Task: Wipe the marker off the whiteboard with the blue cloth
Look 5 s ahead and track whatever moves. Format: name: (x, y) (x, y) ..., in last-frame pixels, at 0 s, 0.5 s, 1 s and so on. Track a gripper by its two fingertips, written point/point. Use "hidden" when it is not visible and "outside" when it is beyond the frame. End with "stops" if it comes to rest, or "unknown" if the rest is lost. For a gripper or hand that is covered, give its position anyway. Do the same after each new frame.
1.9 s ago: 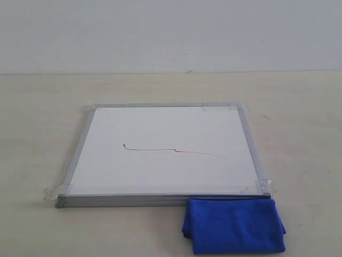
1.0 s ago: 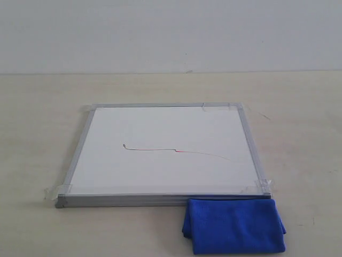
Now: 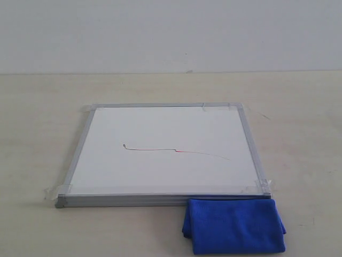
blue cloth: (235, 226) (235, 226) (235, 226) (235, 226) (234, 225) (234, 230) (228, 214) (213, 151) (208, 134) (209, 146) (193, 155)
robot's right gripper: outside (252, 162)/(254, 154) (230, 227)/(227, 185) (240, 251)/(231, 202) outside/(231, 211) (231, 236)/(229, 220) (213, 218)/(214, 205) (187, 123)/(196, 115) (218, 137)/(226, 131) (215, 153)/(223, 147) (209, 146)/(217, 141)

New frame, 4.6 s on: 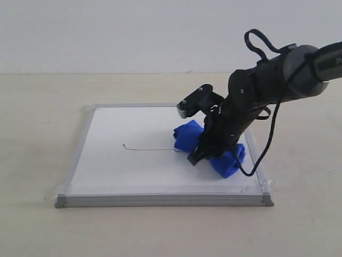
blue cloth: (209, 149) (189, 156) (168, 164) (212, 139) (150, 159) (192, 140) (195, 132) (184, 128) (133, 146) (164, 126) (142, 124)
robot's right gripper: (204, 159)/(211, 152) (217, 142)/(225, 137) (156, 179)/(163, 171) (203, 148)/(210, 142) (151, 166)/(158, 159) (183, 157)/(189, 150) (170, 152)/(177, 146) (130, 165)/(137, 159) (129, 156)/(136, 150) (159, 132)/(166, 127) (136, 131)/(143, 127)

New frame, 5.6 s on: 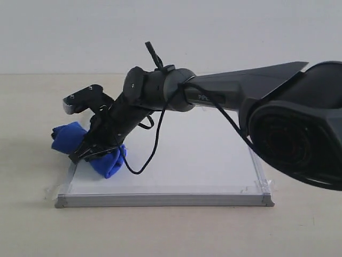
blue cloth: (89, 149) (135, 120) (152, 128) (151, 136) (132, 147) (128, 149) (190, 114) (238, 118) (280, 137) (275, 140) (272, 144)
robot's right gripper: (84, 156)/(92, 150) (129, 129)/(137, 124) (114, 149)/(121, 143) (128, 155)/(133, 148) (164, 124)/(170, 117) (118, 163)/(124, 157) (184, 120)/(191, 114) (261, 116)/(271, 113) (272, 141)/(283, 140) (265, 149)/(276, 149) (259, 127)/(290, 126)

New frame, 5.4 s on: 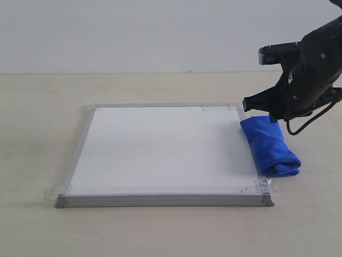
robot's right gripper: (272, 119)/(282, 118) (271, 144)/(271, 144) (268, 144)/(268, 144) (290, 106)/(290, 106) (280, 146)/(280, 146) (313, 140)/(313, 140) outside outside outside stops

